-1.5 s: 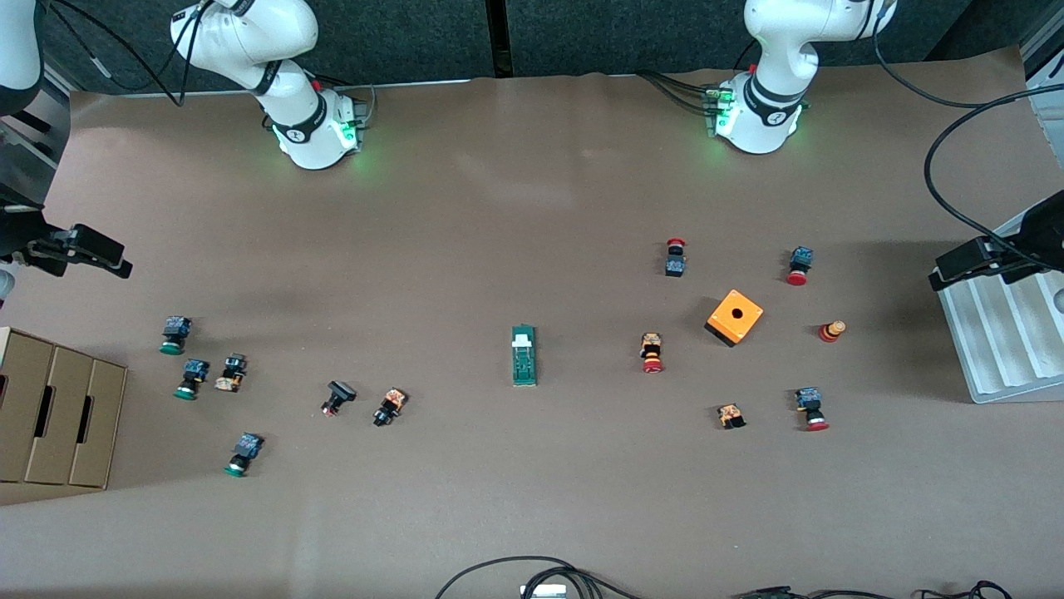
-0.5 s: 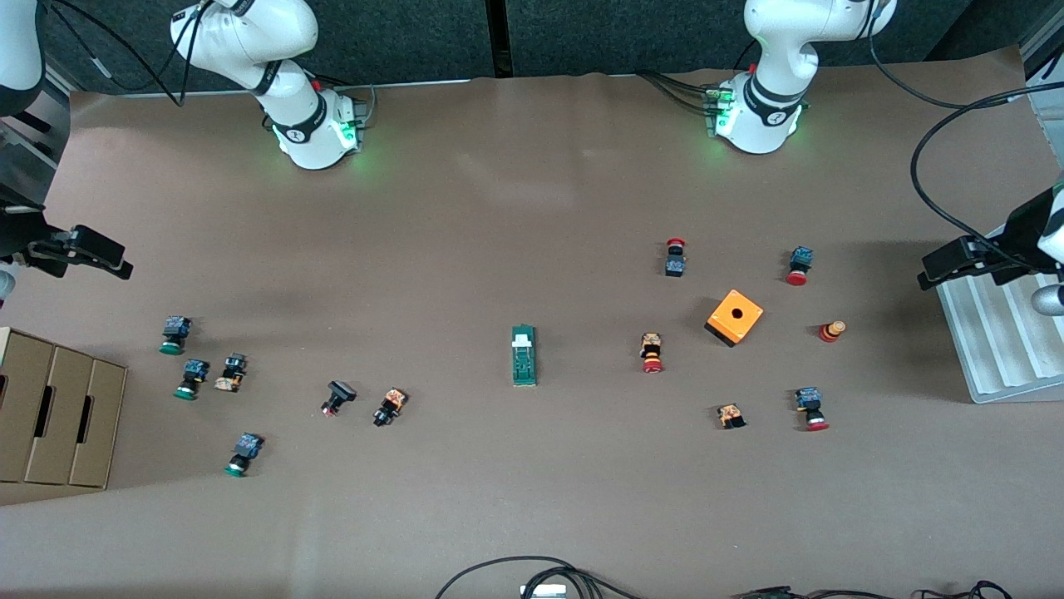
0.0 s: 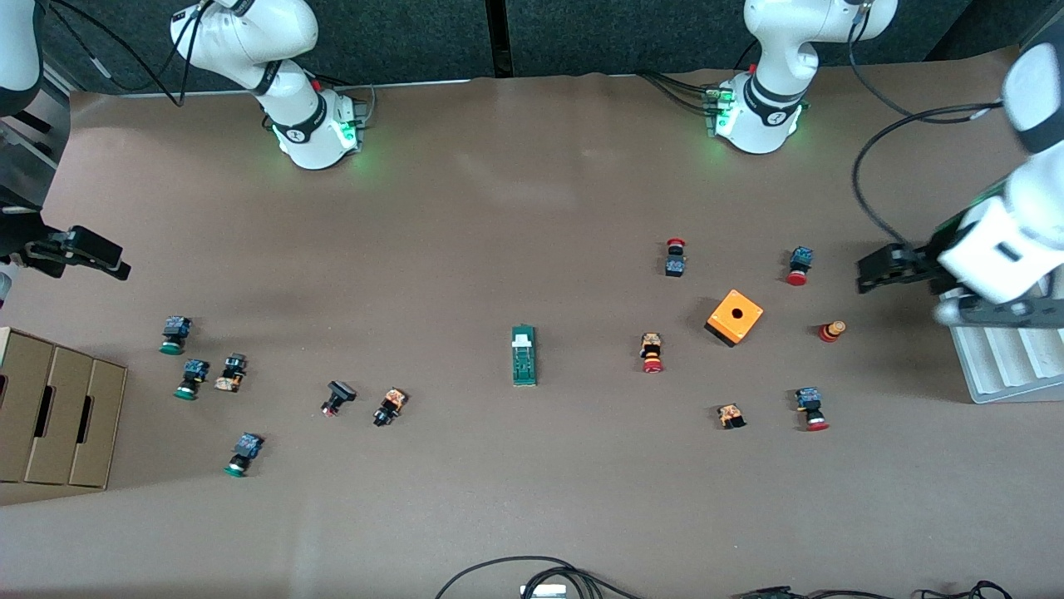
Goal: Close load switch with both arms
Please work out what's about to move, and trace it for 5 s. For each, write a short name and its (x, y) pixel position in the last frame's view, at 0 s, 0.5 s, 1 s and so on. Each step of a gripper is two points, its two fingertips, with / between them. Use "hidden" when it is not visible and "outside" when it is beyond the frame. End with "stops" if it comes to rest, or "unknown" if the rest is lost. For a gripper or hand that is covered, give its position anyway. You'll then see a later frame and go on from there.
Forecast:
robot's left gripper: (863, 287)/(930, 289) (780, 303)/(842, 311) (717, 313)/(779, 327) (654, 322)/(720, 325) (575, 322)/(633, 312) (535, 343)/(590, 328) (504, 341)/(558, 327) (496, 342)/(547, 332) (492, 326)/(541, 319) (490, 322)/(536, 316) (496, 316)/(542, 311)
robot's right gripper: (64, 272)/(124, 275) (65, 272)/(125, 275) (66, 273)/(126, 275) (67, 273)/(127, 275) (67, 273)/(128, 275) (67, 273)/(128, 275) (64, 273)/(124, 276) (56, 274)/(115, 279) (64, 283)/(121, 289) (122, 296)/(179, 298) (209, 317)/(257, 330)

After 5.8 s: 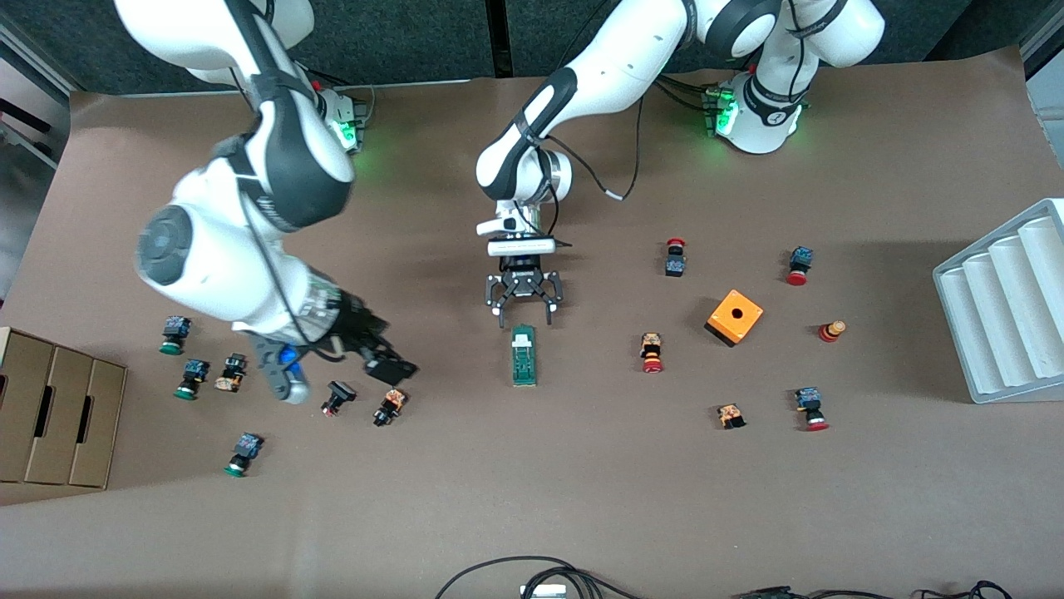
robot's right gripper: (383, 331)/(410, 371) (447, 344)/(464, 390) (454, 345)/(469, 392) (455, 345)/(470, 392) (461, 344)/(476, 390) (475, 344)/(490, 389) (476, 346)/(491, 391) (480, 344)/(496, 389) (485, 344)/(501, 387) (497, 330)/(514, 369) (506, 326)/(520, 358)

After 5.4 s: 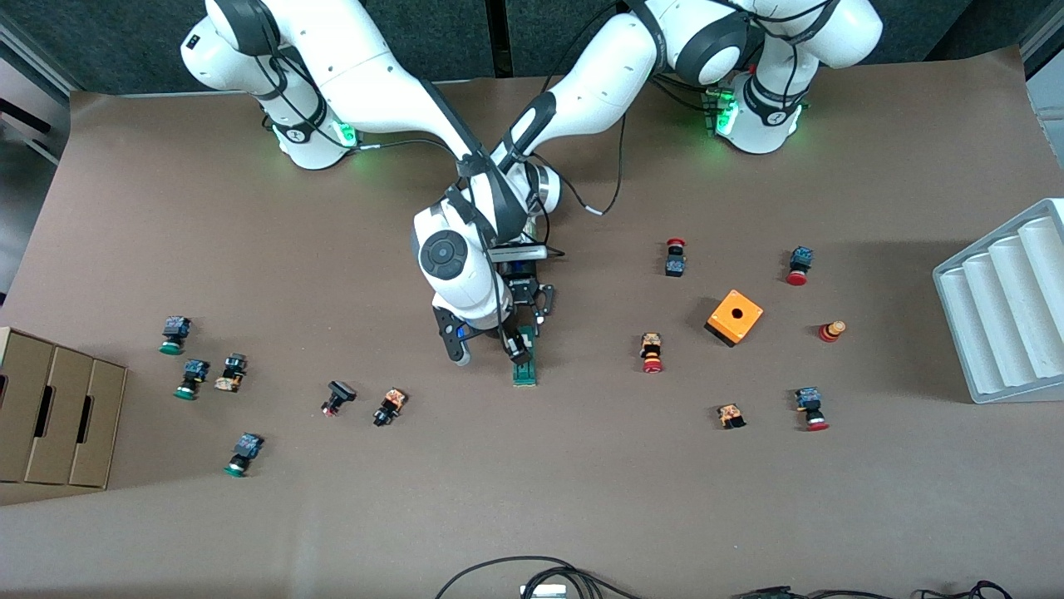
white load switch lever: (522, 341) (522, 341) (522, 341) (522, 341) (522, 343) (521, 346) (520, 352) (520, 361) (521, 372) (524, 383) (524, 384)
robot's right gripper: (513, 330)/(525, 357) (518, 334)/(528, 356) (520, 335)/(528, 352) (521, 335)/(527, 348) (521, 340)/(526, 352) (521, 348)/(524, 356) (519, 353)/(522, 360) (520, 358)/(523, 366) (521, 372)/(524, 382) (522, 381)/(525, 391) (491, 382)/(500, 415)

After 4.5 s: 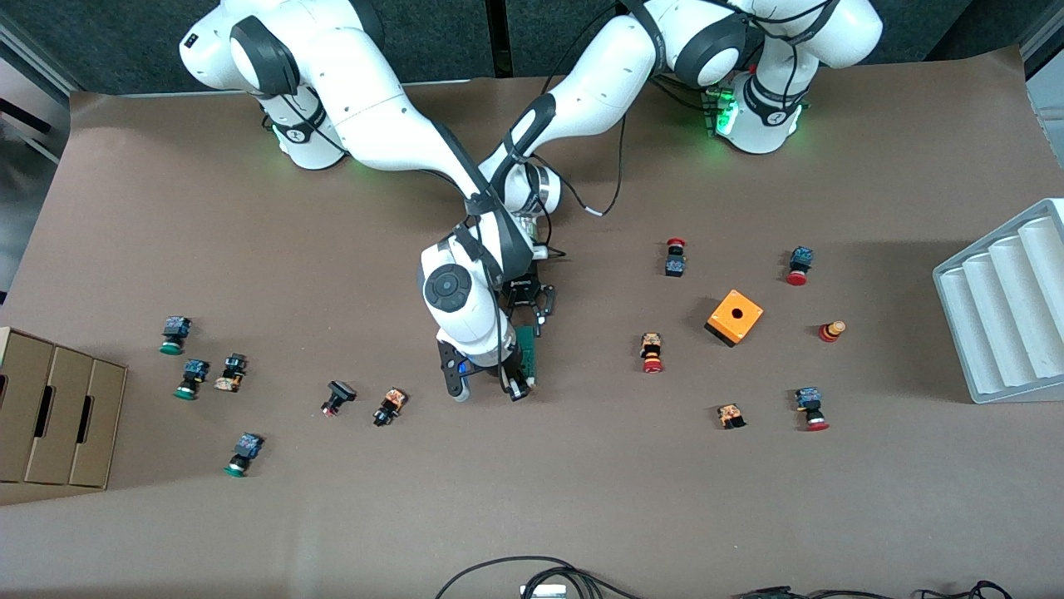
robot's left gripper: (513, 341)/(538, 339) (513, 341)/(538, 339) (511, 341)/(541, 338) (502, 338)/(544, 334) (489, 334)/(534, 329) (474, 317)/(522, 310) (466, 286)/(520, 277) (481, 259)/(540, 248) (501, 241)/(569, 233) (555, 262)/(631, 259) (647, 276)/(729, 281)
robot's right gripper: (522, 381)/(525, 391) (492, 382)/(501, 414) (394, 360)/(423, 399) (239, 301)/(278, 325) (90, 276)/(144, 278) (61, 270)/(119, 268) (47, 269)/(107, 269) (38, 269)/(100, 269) stops

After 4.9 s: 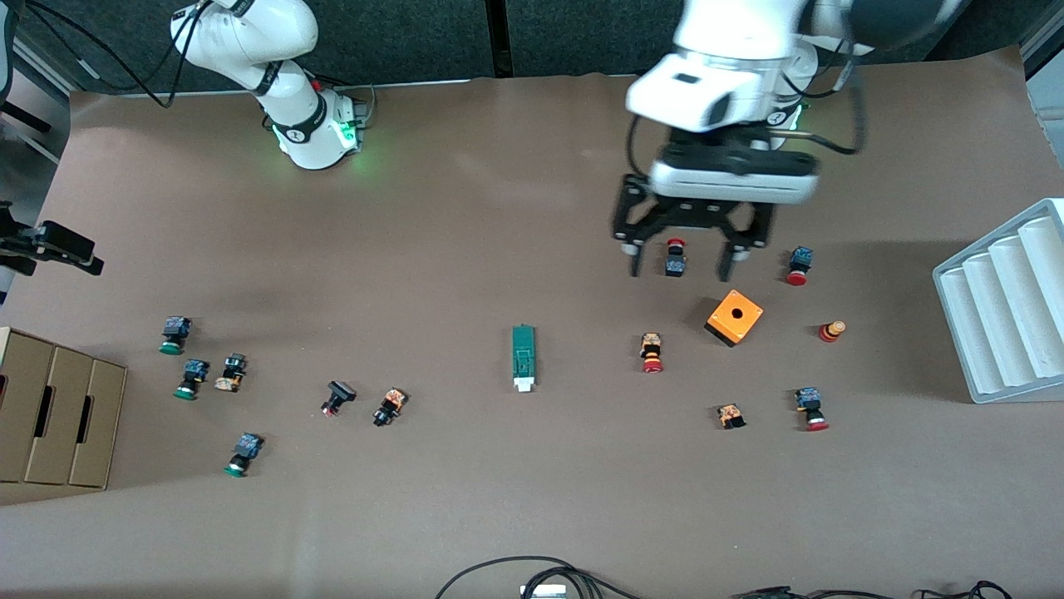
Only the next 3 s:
robot's left gripper: (633, 274)/(714, 278) (755, 297)/(835, 294) (877, 318)/(954, 309) (929, 311)/(1000, 304) (917, 309)/(985, 303) (915, 309)/(984, 304) (908, 308)/(976, 304)

